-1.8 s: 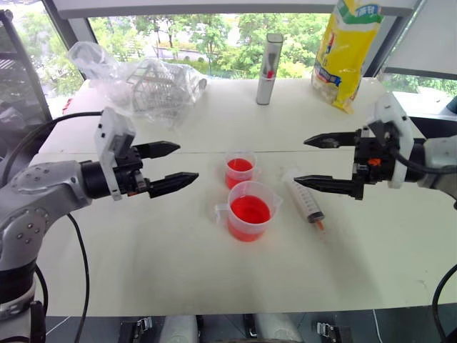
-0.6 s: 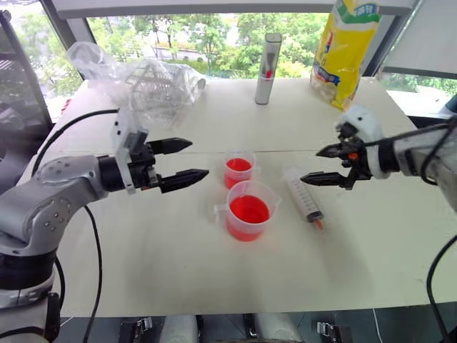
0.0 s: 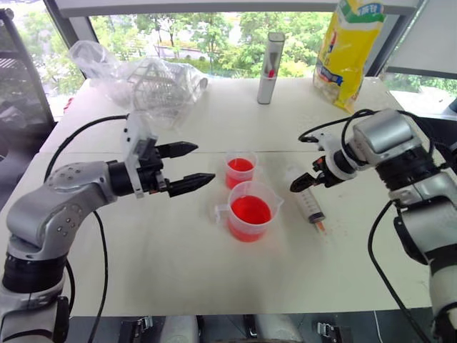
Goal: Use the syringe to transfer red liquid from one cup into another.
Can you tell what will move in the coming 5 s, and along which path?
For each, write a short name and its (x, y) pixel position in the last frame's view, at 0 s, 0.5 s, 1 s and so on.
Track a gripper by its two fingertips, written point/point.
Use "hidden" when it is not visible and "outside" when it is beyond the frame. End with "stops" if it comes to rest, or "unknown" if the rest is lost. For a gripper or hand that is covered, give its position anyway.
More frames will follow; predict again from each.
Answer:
clear plastic syringe with orange tip: (304, 197) (304, 197) (308, 186) (301, 74) (263, 153) (249, 178) (246, 182) (246, 183) (247, 181) stops
left gripper: (216, 175)/(199, 146) (216, 178)/(197, 149) (214, 170)/(196, 141) (222, 150)/(208, 119) (234, 142)/(222, 109) (243, 158)/(235, 123) (251, 166)/(242, 132) (256, 162)/(251, 144) (260, 154)/(258, 148) (261, 147)/(260, 142) (262, 145)/(260, 140)
right gripper: (290, 190)/(307, 180) (293, 197)/(306, 186) (293, 186)/(306, 176) (281, 86)/(303, 74) (247, 163)/(262, 147) (236, 188)/(248, 172) (234, 192)/(246, 175) stops

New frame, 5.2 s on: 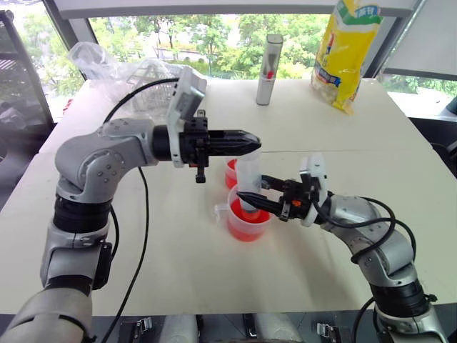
clear plastic syringe with orange tip: (248, 180) (251, 162) (254, 144) (261, 96) (241, 119) (238, 119) (237, 121) (237, 124) (236, 127) (236, 130) (237, 126)
left gripper: (261, 145)/(260, 140) (241, 139)/(234, 127) (222, 132)/(208, 115) (206, 126)/(188, 104) (209, 124)/(191, 99) (245, 87)/(224, 59) (247, 78)/(238, 67) (246, 81)/(244, 77) (245, 87)/(242, 82) (243, 94)/(241, 89) (244, 89)/(241, 85)
right gripper: (236, 194)/(248, 178) (237, 180)/(250, 164) (237, 166)/(252, 149) (239, 127)/(258, 110) (228, 128)/(241, 116) (225, 132)/(236, 120) (225, 134)/(236, 121) (225, 136)/(236, 124) (225, 138)/(235, 125) (224, 137)/(235, 125) (225, 134)/(236, 121)

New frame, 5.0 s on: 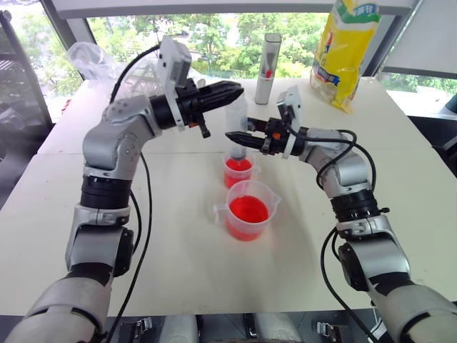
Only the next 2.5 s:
clear plastic syringe with orange tip: (237, 126) (243, 103) (240, 107) (295, 101) (317, 182) (309, 193)
left gripper: (244, 89)/(241, 85) (243, 112)/(227, 90) (214, 118)/(195, 96) (216, 153)/(199, 129) (218, 160)/(199, 136) (214, 165)/(194, 139)
right gripper: (225, 134)/(236, 121) (231, 114)/(243, 101) (227, 118)/(239, 104) (281, 104)/(297, 91) (300, 177)/(314, 166) (295, 189)/(312, 179)

